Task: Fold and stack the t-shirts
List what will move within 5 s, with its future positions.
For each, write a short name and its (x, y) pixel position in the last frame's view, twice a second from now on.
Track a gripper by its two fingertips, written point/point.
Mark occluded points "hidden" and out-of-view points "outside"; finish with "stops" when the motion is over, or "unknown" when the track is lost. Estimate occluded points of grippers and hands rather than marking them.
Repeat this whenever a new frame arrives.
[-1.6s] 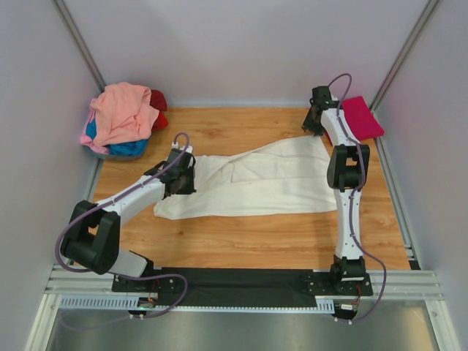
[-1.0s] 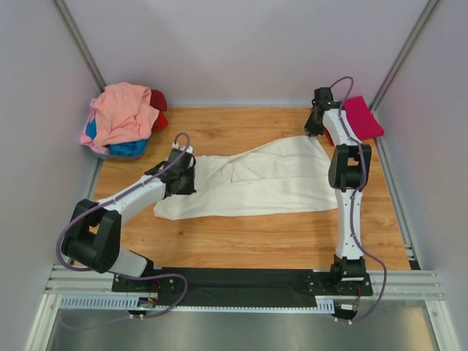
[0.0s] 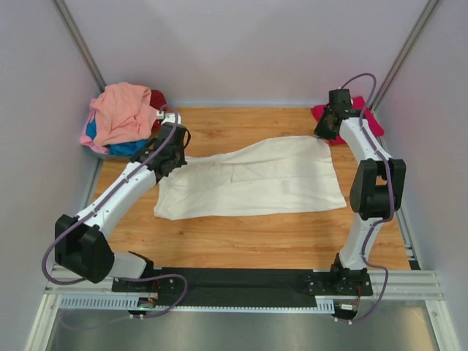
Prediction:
white t-shirt: (256, 181) (253, 185) (250, 188) (249, 190) (249, 190) (250, 188) (254, 183) (253, 185) (236, 206) stops
robot's left gripper: (176, 158)/(176, 158) (170, 165)/(170, 165) (169, 183)/(169, 183) (159, 195)/(174, 193) (174, 195)/(187, 194) (175, 203)/(185, 202) (178, 199)/(187, 199) (195, 163)/(204, 163) (222, 136)/(234, 137) (208, 99)/(228, 101) (179, 175)/(199, 178)
robot's right gripper: (318, 136)/(318, 136) (321, 155)/(321, 155) (327, 172)/(327, 172) (328, 162)/(345, 174) (295, 169)/(311, 175) (305, 157)/(319, 163) (301, 160)/(317, 165) (283, 180)/(297, 184) (235, 241)/(251, 238) (258, 183)/(277, 185) (259, 138)/(270, 142)

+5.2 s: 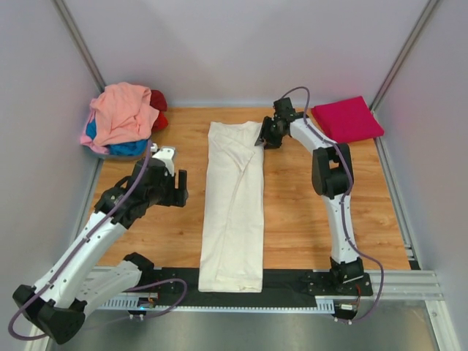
white t-shirt: (233, 208) (239, 192) (242, 184) (242, 182) (242, 182) (242, 182) (243, 182) (243, 182) (244, 174) (243, 162) (243, 155)
robot's left gripper: (168, 191)/(188, 194) (164, 192)/(183, 195) (165, 193)/(184, 195) (177, 203)/(195, 205) (189, 240)/(204, 242) (197, 247)/(212, 249) (207, 246)/(219, 247) (210, 250)/(220, 251) (214, 243)/(214, 243) (210, 199)/(210, 199) (216, 167)/(216, 167)
robot's right gripper: (256, 145)/(264, 148) (259, 136)/(259, 136) (261, 116)/(272, 122) (279, 127)/(296, 136) (270, 218)/(285, 220) (266, 251)/(278, 252) (270, 253)/(270, 253) (273, 253)/(273, 253) (274, 247)/(274, 247) (271, 200)/(271, 200) (273, 172)/(273, 172)

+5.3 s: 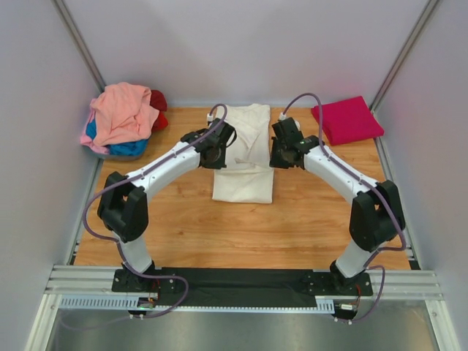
robot's left gripper: (216, 166)/(216, 166) (215, 162)/(215, 162) (217, 155)/(217, 155) (218, 154)/(218, 154) (203, 134)/(218, 134) (203, 168)/(218, 168) (185, 167)/(201, 169) (167, 173)/(185, 177) (189, 171)/(205, 172) (199, 166)/(214, 166) (204, 182)/(216, 182)
robot's right gripper: (273, 165)/(273, 165) (267, 161)/(267, 161) (268, 159)/(268, 159) (268, 153)/(268, 153) (269, 138)/(286, 142) (252, 160)/(262, 160) (245, 163)/(252, 163) (252, 141)/(262, 141) (264, 128)/(282, 130) (267, 177)/(282, 181) (265, 179)/(278, 184)

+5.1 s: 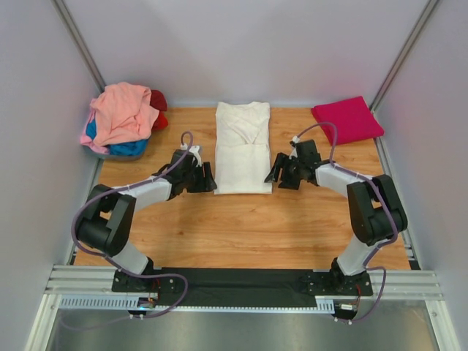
white t-shirt: (243, 149) (243, 149) (242, 150) (240, 155) (238, 170) (236, 175) (235, 166) (235, 157) stops
robot's left gripper: (205, 187)/(216, 186) (212, 189)/(220, 188) (219, 192)/(219, 192) (217, 198)/(217, 198) (215, 219)/(215, 219) (207, 201)/(207, 201) (206, 167)/(206, 167) (208, 133)/(208, 133) (189, 155)/(201, 152) (200, 149)/(211, 148) (231, 146)/(240, 145)
robot's right gripper: (265, 181)/(278, 185) (266, 184)/(275, 188) (269, 190)/(269, 190) (270, 191)/(270, 191) (272, 214)/(272, 214) (271, 195)/(271, 195) (269, 167)/(269, 167) (263, 128)/(266, 129) (255, 141)/(270, 148) (254, 150)/(267, 157) (249, 151)/(258, 160)

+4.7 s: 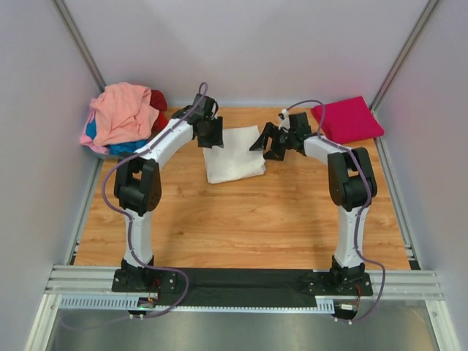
white t-shirt: (234, 155) (235, 156) (235, 157) (235, 158) (236, 160) (239, 163) (242, 164) (244, 163) (247, 162) (268, 149) (306, 129)
robot's left gripper: (213, 147)/(223, 146) (234, 149)/(243, 148) (235, 153)/(243, 152) (231, 150)/(240, 150) (209, 167)/(218, 167) (193, 161)/(205, 162) (169, 186)/(183, 189) (166, 186)/(179, 189) stops
robot's right gripper: (251, 149)/(262, 156) (250, 159)/(258, 168) (253, 185)/(261, 193) (250, 158)/(250, 158) (251, 182)/(251, 182) (248, 163)/(260, 169) (270, 145)/(283, 152) (266, 149)/(278, 157) (264, 157)/(264, 157) (283, 128)/(283, 128) (316, 111)/(316, 111)

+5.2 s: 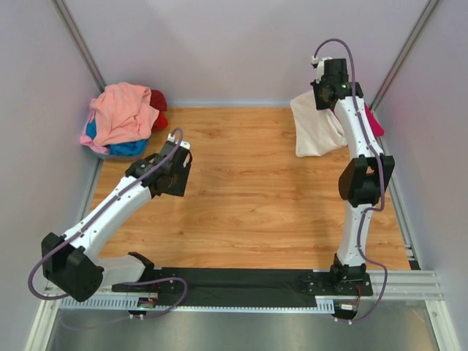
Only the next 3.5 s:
white t-shirt: (318, 124) (326, 116) (336, 108) (340, 105) (343, 107) (344, 113) stops
robot's right gripper: (322, 105)/(323, 105) (334, 96)/(335, 96) (350, 89)/(350, 89) (354, 87)/(354, 87) (357, 91)/(358, 91) (362, 99)/(386, 99) (371, 51)/(398, 59) (275, 113)/(299, 116)

